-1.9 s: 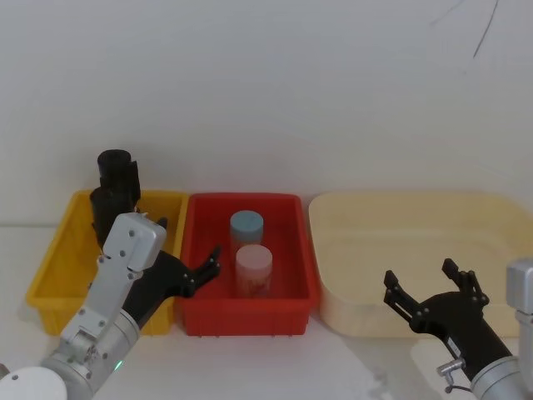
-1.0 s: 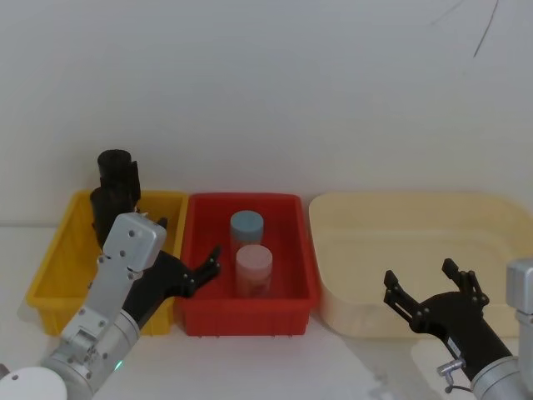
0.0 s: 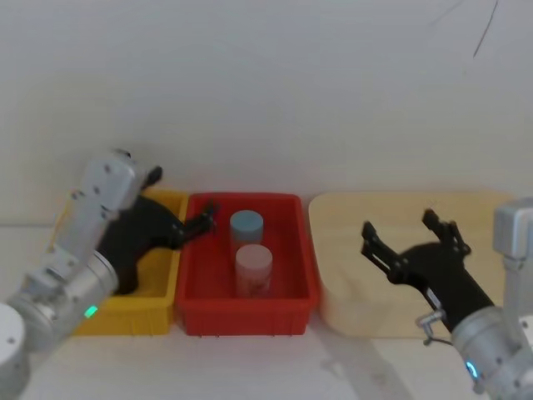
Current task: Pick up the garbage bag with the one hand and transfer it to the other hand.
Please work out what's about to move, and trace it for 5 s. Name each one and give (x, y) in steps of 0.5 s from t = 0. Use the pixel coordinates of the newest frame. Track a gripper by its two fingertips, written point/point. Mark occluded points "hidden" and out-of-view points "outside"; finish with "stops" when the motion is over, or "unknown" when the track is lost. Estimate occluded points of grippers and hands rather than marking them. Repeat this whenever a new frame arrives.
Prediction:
robot's left gripper: (164, 170)/(216, 203) (70, 133)/(127, 169) (16, 155)/(72, 185) (57, 176)/(106, 201) (75, 191)/(120, 213) (93, 184)/(136, 204) (106, 182)/(147, 201) (111, 182)/(151, 201) (112, 181)/(152, 201) (114, 182)/(151, 200) (122, 185)/(144, 196)
robot's right gripper: (367, 227)/(425, 213) (303, 186)/(361, 171) (246, 197)/(302, 179) (221, 215)/(275, 195) (217, 226)/(269, 207) (224, 233)/(274, 215) (224, 248)/(271, 228) (228, 253)/(273, 232) (227, 258)/(270, 237) (228, 263)/(268, 244) (233, 262)/(261, 248)

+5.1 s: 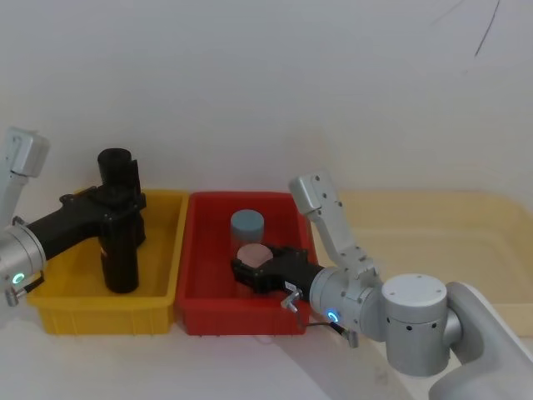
black garbage bag roll: (116, 239) (117, 231) (144, 164) (195, 101) (276, 66) (329, 58) (348, 57) (353, 57) (355, 57) (354, 58) (348, 59)
toothpick jar with pink lid: (254, 271) (254, 266) (278, 219) (333, 174) (419, 168) (443, 245) (458, 267) stops
robot's left gripper: (122, 185)/(144, 196) (123, 179)/(145, 191) (141, 116)/(164, 131) (198, 43)/(221, 61) (280, 5)/(301, 23) outside/(365, 15) outside/(383, 13) outside/(389, 13) stops
robot's right gripper: (233, 262)/(261, 248) (233, 257)/(261, 242) (248, 210)/(278, 194) (311, 157)/(345, 141) (396, 148)/(434, 135) (444, 174)/(488, 162) (446, 182)/(504, 167) (406, 152)/(462, 131) (340, 111)/(395, 84) (311, 87)/(365, 59) (305, 72)/(349, 49)

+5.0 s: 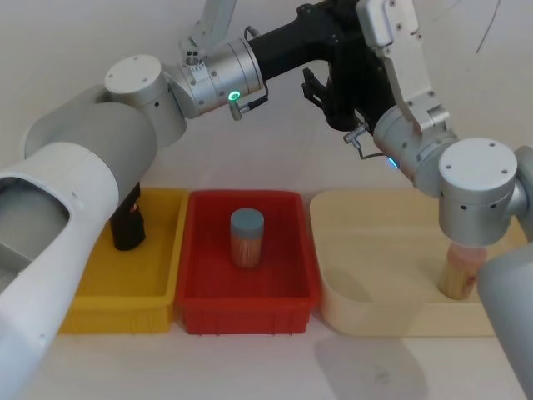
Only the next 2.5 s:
black garbage bag roll: (348, 59) (340, 58) (341, 59) (398, 90) (453, 173) (430, 227)
toothpick jar with pink lid: (461, 268) (461, 268) (461, 268) (461, 268) (463, 271) (470, 284)
robot's left gripper: outside/(390, 14) outside/(390, 13) outside/(395, 17) outside/(397, 22) stops
robot's right gripper: (305, 72)/(349, 49) (310, 65)/(338, 50) (314, 65)/(342, 50) (368, 81)/(397, 66) (443, 123)/(489, 103) (471, 144)/outside

